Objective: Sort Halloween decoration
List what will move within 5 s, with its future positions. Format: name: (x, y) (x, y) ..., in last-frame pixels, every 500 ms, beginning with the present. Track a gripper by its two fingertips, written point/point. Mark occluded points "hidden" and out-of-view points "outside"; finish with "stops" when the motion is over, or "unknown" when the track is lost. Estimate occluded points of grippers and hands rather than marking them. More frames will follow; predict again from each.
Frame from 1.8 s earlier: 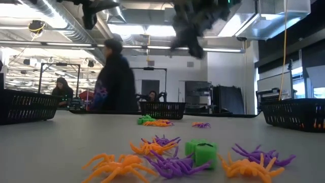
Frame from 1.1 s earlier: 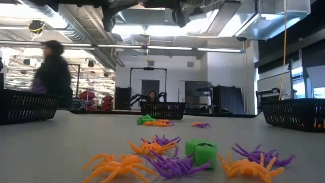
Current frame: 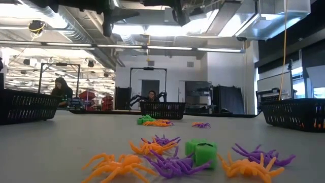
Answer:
robot's left gripper: (140, 13)/(141, 1) (144, 16)/(144, 4) (145, 14)/(145, 2) (143, 3)/(143, 0) (143, 4)/(143, 3) (143, 4)/(142, 0) (142, 0)/outside (141, 4)/outside (140, 14)/(138, 2) stops

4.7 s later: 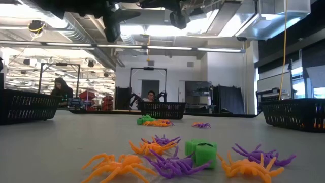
robot's left gripper: (140, 13)/(139, 2) (140, 13)/(139, 2) (141, 11)/(139, 2) (140, 7)/(140, 7) (133, 14)/(133, 14) (74, 60)/(74, 60) (27, 74)/(27, 74) (21, 70)/(29, 63) outside (46, 4)/outside outside
robot's right gripper: (142, 4)/(142, 6) (142, 4)/(142, 5) (142, 4)/(142, 5) (142, 3)/(142, 6) outside/(147, 17) (140, 1)/(147, 20) outside/(149, 18) (185, 13)/(188, 28) (191, 10)/(191, 24) (195, 12)/(194, 25) (194, 12)/(193, 25)

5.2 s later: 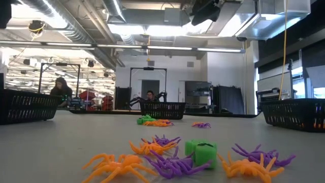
robot's left gripper: outside outside outside (80, 17)/(80, 17) (158, 30)/(158, 29) (161, 85)/(164, 83) (156, 48)/(159, 40) outside outside outside outside
robot's right gripper: (193, 13)/(193, 25) (198, 16)/(197, 28) (200, 17)/(198, 29) outside/(197, 12) outside outside outside outside outside outside outside

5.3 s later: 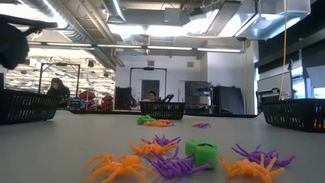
orange toy spider: (198, 124) (198, 124) (198, 124) (198, 124) (198, 124) (198, 124) (198, 124) (198, 124) (197, 124) (197, 118) (210, 86)
robot's left gripper: outside (135, 5)/(135, 4) (168, 44)/(169, 43) (166, 74)/(170, 69) (161, 2)/outside outside outside outside outside outside outside
robot's right gripper: outside outside outside outside/(222, 5) outside/(218, 4) (199, 44)/(198, 53) (198, 97)/(201, 102) (197, 118)/(200, 120) (197, 128)/(201, 129) (199, 127)/(200, 127) (204, 91)/(204, 91)

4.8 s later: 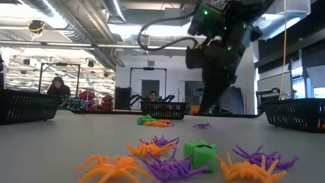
orange toy spider: (196, 110) (231, 48) hidden hidden hidden hidden hidden hidden hidden hidden hidden
robot's right gripper: (201, 112)/(201, 112) (236, 50)/(236, 50) (314, 51)/(314, 51) (323, 63)/(319, 72) outside/(320, 53) outside outside outside outside (198, 34)/(198, 36) (170, 58)/(170, 59)

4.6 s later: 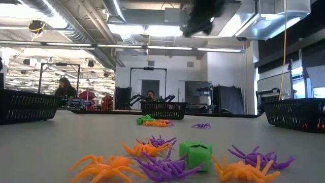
robot's right gripper: (181, 35)/(181, 36) (170, 67)/(170, 68) (170, 71)/(175, 77) (225, 0)/(223, 14) outside outside outside outside outside outside outside

